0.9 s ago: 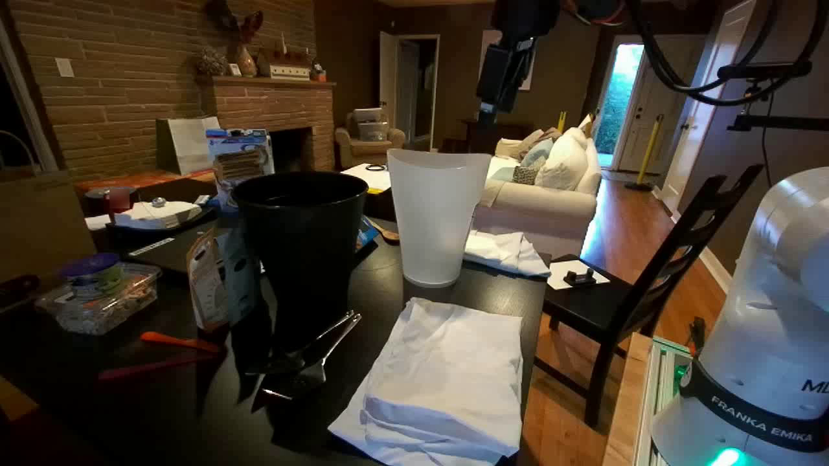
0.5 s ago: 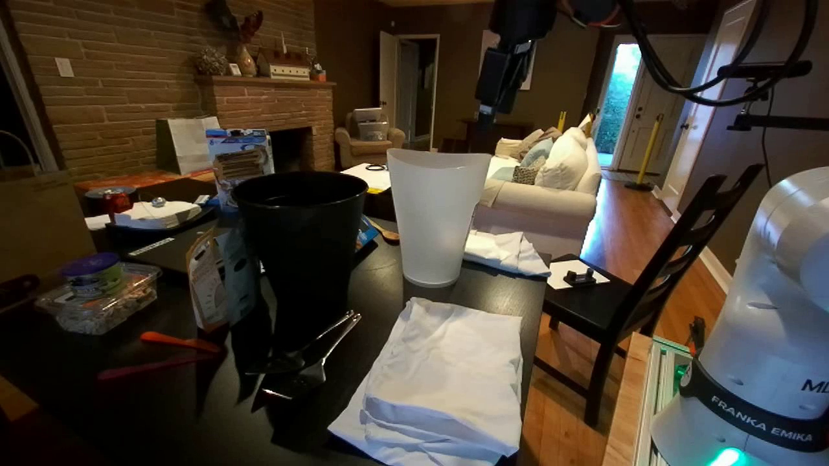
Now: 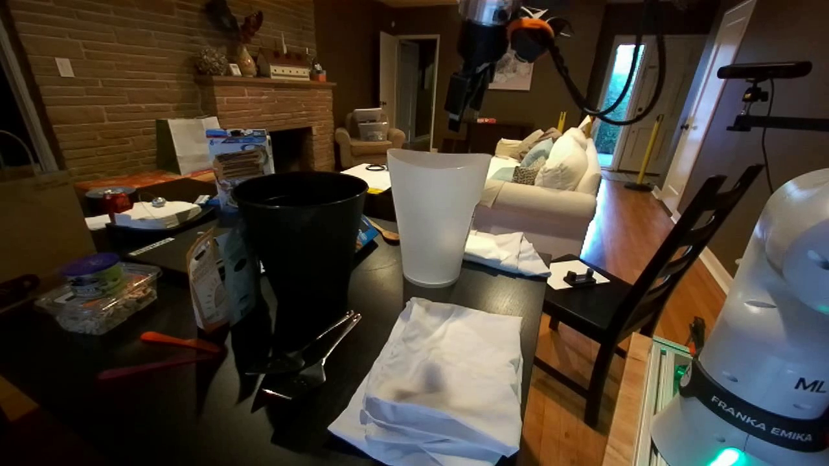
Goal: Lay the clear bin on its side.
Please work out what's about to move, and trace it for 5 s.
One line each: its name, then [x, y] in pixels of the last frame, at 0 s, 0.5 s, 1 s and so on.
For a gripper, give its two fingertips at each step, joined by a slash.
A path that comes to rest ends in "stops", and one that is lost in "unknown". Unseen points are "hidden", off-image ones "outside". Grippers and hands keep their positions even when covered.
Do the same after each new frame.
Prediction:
translucent white plastic bin: [435, 215] [435, 215] [435, 215] [435, 215] [437, 216] [459, 217] stops
gripper: [475, 107]/[455, 128] [456, 110]/[435, 129] [456, 133]/[437, 150] [455, 168]/[441, 181] [449, 184]/[444, 190] [453, 186]/[452, 186] [455, 180]/[454, 180] [452, 174]/[452, 174] [459, 174]/[458, 174] [468, 172]/[468, 171] [486, 182]/[485, 182]

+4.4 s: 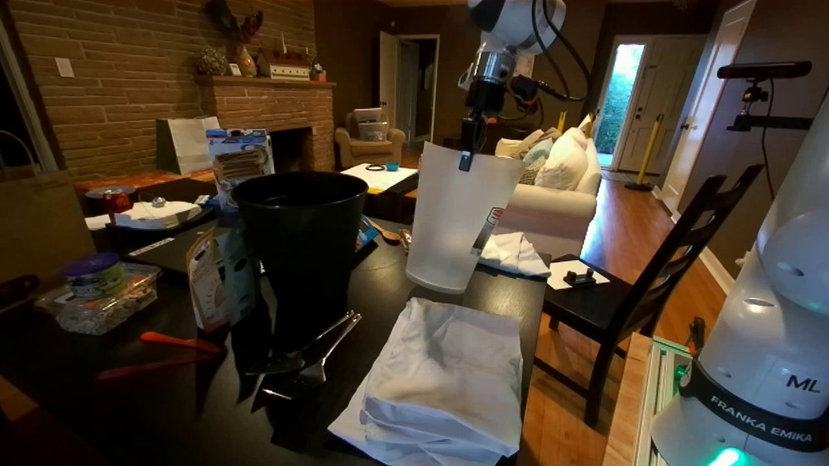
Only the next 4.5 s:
translucent white plastic bin: [459, 217] [454, 218] [450, 219] [445, 220] [440, 223] [429, 230] [416, 239] stops
gripper: [466, 171]/[466, 171] [483, 175]/[482, 175] [487, 206]/[486, 206] [482, 206]/[482, 206] [481, 206]/[480, 205] [491, 227]/[486, 225] [490, 227]/[479, 224] [479, 194]/[469, 194] [476, 140]/[466, 147] [478, 120]/[468, 131]

